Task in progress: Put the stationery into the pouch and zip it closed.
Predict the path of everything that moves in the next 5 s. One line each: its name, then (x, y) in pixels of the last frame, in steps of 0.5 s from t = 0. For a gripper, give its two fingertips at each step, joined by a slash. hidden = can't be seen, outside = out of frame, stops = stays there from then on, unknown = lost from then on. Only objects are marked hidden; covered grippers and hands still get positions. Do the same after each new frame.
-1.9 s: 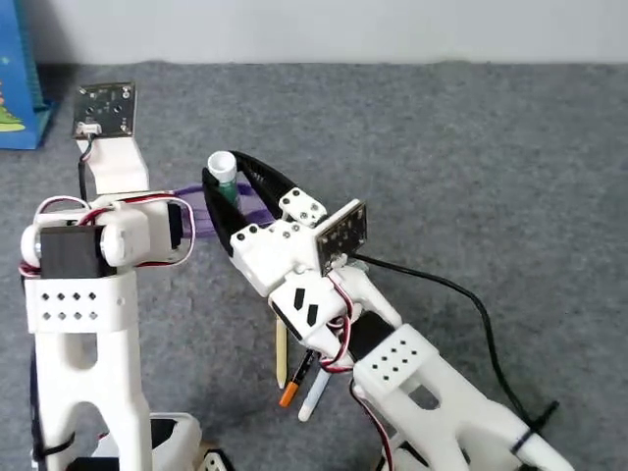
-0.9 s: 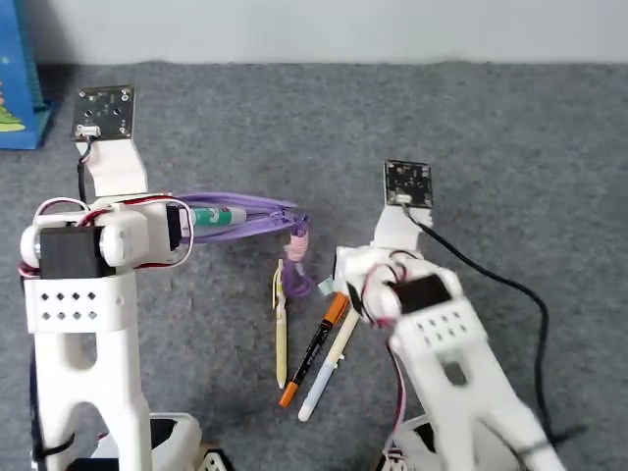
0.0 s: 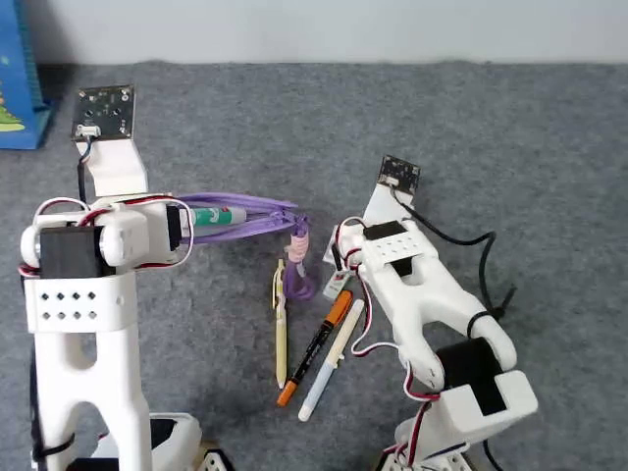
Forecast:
purple mesh zip pouch: (222, 217) (223, 220) (223, 219) (223, 219) (223, 219) (223, 219) (225, 218) (226, 220) (219, 223) (204, 225) (204, 225)
green and white glue stick: (212, 217) (213, 217) (214, 216) (214, 216) (214, 216) (214, 216) (214, 215) (213, 214) (206, 216) (191, 218) (191, 218)
mint green eraser: (339, 280) (341, 284) (338, 222) (296, 174) (249, 186) (229, 193) (227, 195) (223, 210) (212, 228) (196, 234) (196, 234)
left gripper: (160, 217)/(160, 225) (161, 219)/(161, 227) (162, 218)/(162, 226) (162, 218)/(162, 226) (162, 218)/(162, 226) (162, 218)/(162, 226) (165, 219)/(165, 227) (166, 220)/(166, 228) (158, 220)/(158, 228) (143, 221)/(143, 229) (143, 221)/(143, 229)
right gripper: (334, 272)/(352, 278) (336, 274)/(353, 280) (329, 215)/(351, 213) (285, 171)/(308, 161) (237, 187)/(260, 174) (217, 195)/(240, 179) (215, 196)/(236, 180) (235, 213)/(267, 189) (280, 250)/(322, 227) (328, 292)/(365, 287) (336, 305)/(368, 304)

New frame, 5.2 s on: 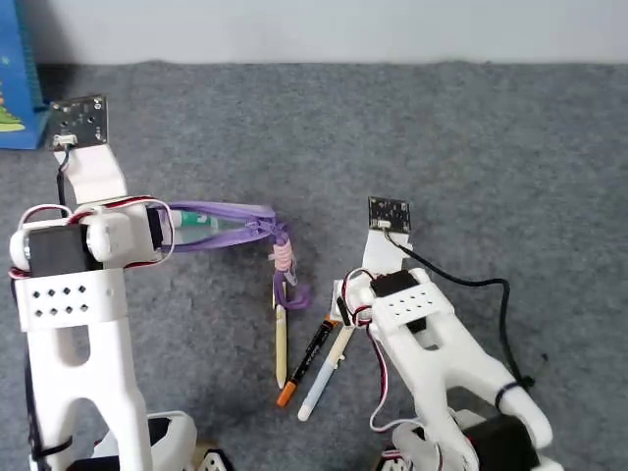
purple mesh zip pouch: (204, 225) (204, 225) (204, 225) (204, 226) (204, 227) (204, 228) (204, 230) (200, 229) (185, 228) stops
green and white glue stick: (191, 218) (191, 218) (191, 217) (191, 218) (191, 219) (191, 220) (189, 222) (183, 222) (167, 221) stops
mint green eraser: (196, 234) (196, 234) (196, 233) (196, 233) (196, 234) (195, 235) (195, 239) (192, 238) (176, 237) stops
cream and pale blue pen: (332, 360) (333, 359) (341, 360) (311, 302) (274, 248) (230, 200) (198, 230) (173, 240) (158, 239) stops
left gripper: (143, 221)/(143, 229) (143, 221)/(143, 229) (143, 221)/(143, 229) (143, 222)/(143, 230) (143, 223)/(143, 231) (143, 224)/(143, 232) (144, 225)/(144, 233) (140, 225)/(140, 233) (123, 225)/(123, 232) stops
right gripper: (339, 310)/(369, 311) (346, 313)/(366, 318) (342, 303)/(357, 305) (309, 244)/(326, 240) (273, 192)/(291, 183) (231, 153)/(250, 142) (215, 170)/(249, 143) (259, 210)/(304, 189) (310, 288)/(349, 281) (316, 308)/(353, 305) (319, 305)/(350, 308)

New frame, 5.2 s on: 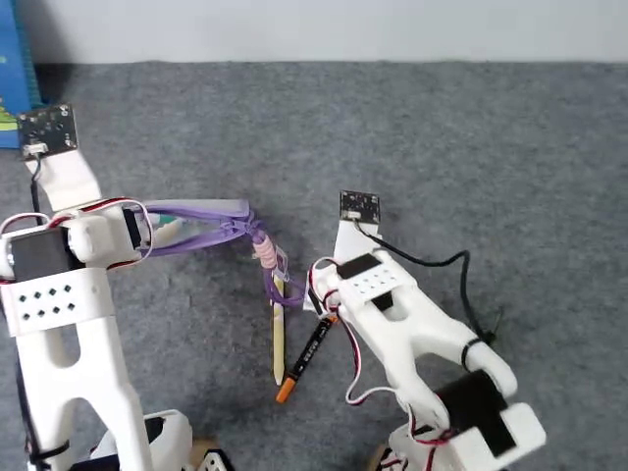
purple mesh zip pouch: (181, 226) (181, 226) (181, 226) (180, 226) (180, 227) (180, 227) (181, 227) (182, 228) (162, 227) (145, 231) (141, 232)
green and white glue stick: (165, 220) (165, 220) (165, 220) (165, 220) (165, 221) (165, 221) hidden hidden (148, 221) (115, 234) (108, 237)
mint green eraser: (174, 235) (174, 235) (174, 235) (174, 236) (174, 236) (174, 236) hidden (175, 236) (158, 234) (150, 236) (148, 236)
cream and pale blue pen: (156, 237) (156, 237) (156, 237) (156, 238) (156, 238) (156, 238) (157, 238) hidden hidden (129, 228) (129, 228)
black and orange marker: (313, 345) (320, 350) (316, 342) (288, 294) (260, 246) (226, 208) (192, 219) (154, 234) (117, 230) (107, 239) (107, 241)
left gripper: (120, 224)/(120, 232) (120, 224)/(120, 232) (120, 224)/(120, 232) (120, 224)/(120, 232) (120, 225)/(120, 232) (120, 225)/(120, 233) (120, 225)/(120, 233) (121, 225)/(121, 233) (101, 226)/(102, 234) (84, 236)/(86, 243) (80, 237)/(82, 245)
right gripper: (320, 303)/(349, 309) (327, 305)/(343, 310) (316, 288)/(333, 289) (289, 248)/(311, 240) (263, 207)/(288, 190) (228, 174)/(254, 154) (212, 176)/(250, 148) (259, 201)/(292, 184) (296, 251)/(321, 248) (273, 281)/(299, 279) (267, 291)/(291, 290)

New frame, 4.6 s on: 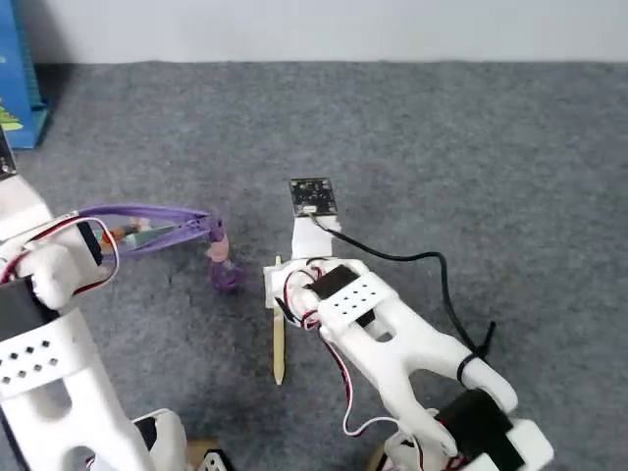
purple mesh zip pouch: (141, 232) (141, 232) (142, 234) (173, 234) (188, 234) (190, 234) stops
green and white glue stick: (108, 236) (108, 237) (113, 242) (144, 231) (160, 229) (163, 229) (163, 229) (164, 229) (164, 229) (164, 227) (165, 218)
mint green eraser: (148, 236) (148, 236) (145, 239) (174, 237) (189, 236) (191, 235) (191, 236) (191, 236) (191, 236) (191, 235) (189, 229)
black and orange marker: (105, 241) (107, 241) (157, 227) (191, 227) (206, 227) stops
yellow click pen: (278, 321) (278, 321) (284, 331) (302, 306) (279, 268) (255, 215) (219, 225) (184, 241) (177, 232) (177, 230) (179, 224)
left gripper: (80, 237)/(82, 245) (80, 237)/(82, 245) (82, 240)/(84, 248) (113, 235)/(115, 243) (128, 235)/(129, 242) (130, 235)/(132, 242) (130, 235)/(132, 243) (130, 236)/(132, 244) (130, 236)/(132, 244) (131, 234)/(132, 242) (131, 223)/(132, 230)
right gripper: (269, 287)/(294, 286) (267, 291)/(290, 291) (274, 293)/(286, 293) (297, 265)/(310, 263) (279, 230)/(298, 227) (263, 190)/(295, 184) (237, 193)/(282, 174) (226, 216)/(279, 187) (268, 260)/(297, 246) (257, 258)/(282, 248) (268, 261)/(287, 254)

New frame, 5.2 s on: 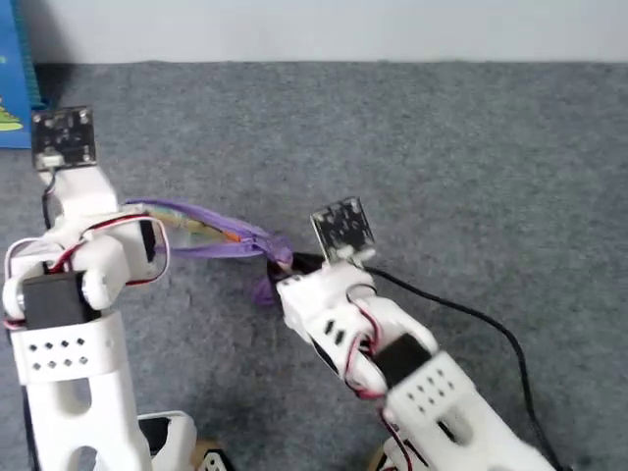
purple mesh zip pouch: (194, 231) (263, 196) (309, 230) (311, 229) (313, 228) (313, 227) (311, 226) (308, 225) (305, 224) (303, 221) (299, 220)
green and white glue stick: (166, 215) hidden (290, 197) (292, 197) (293, 197) (293, 198) (292, 199) (291, 200) (288, 202) (285, 203) (282, 201)
mint green eraser: (188, 227) hidden (275, 203) (275, 203) (276, 204) (277, 205) (276, 207) (275, 209) (273, 212) (270, 214) (268, 212)
cream and pale blue pen: hidden hidden (320, 206) (321, 205) (323, 204) (323, 203) (319, 203) (315, 202) (310, 202) (304, 200) (301, 199)
black and orange marker: (210, 229) hidden (276, 243) (278, 243) (279, 243) (281, 243) (283, 243) (284, 244) (284, 243) (279, 238) (276, 238)
yellow click pen: (180, 221) hidden (299, 217) (299, 216) (299, 216) (298, 216) (298, 217) (297, 219) (295, 219) (290, 217) (286, 216)
left gripper: (132, 218)/(132, 226) (233, 173)/(293, 185) (220, 201)/(281, 229) (233, 221)/(286, 253) (246, 240)/(290, 277) (259, 257)/(295, 295) (271, 260)/(297, 290) (283, 263)/(299, 284) (291, 263)/(299, 277) (282, 257)/(293, 269) (278, 259)/(288, 271)
right gripper: (272, 263)/(289, 256) (278, 301)/(299, 290) (285, 301)/(306, 287) (288, 302)/(310, 289) (292, 303)/(315, 290) (296, 304)/(318, 291) (298, 301)/(321, 288) (301, 298)/(323, 286) (311, 282)/(332, 271) (357, 226)/(375, 219) (407, 197)/(420, 195)

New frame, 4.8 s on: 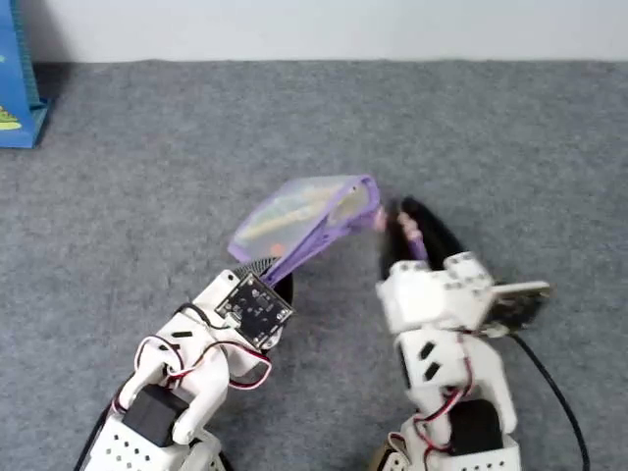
right gripper: (391, 204)/(406, 200) (431, 187)/(440, 187) (365, 251)/(388, 241) (325, 286)/(354, 272) (303, 300)/(332, 287) (311, 291)/(337, 281) (318, 282)/(341, 274) (347, 260)/(366, 249) (388, 237)/(408, 226) (423, 221)/(445, 213) (437, 218)/(461, 210)

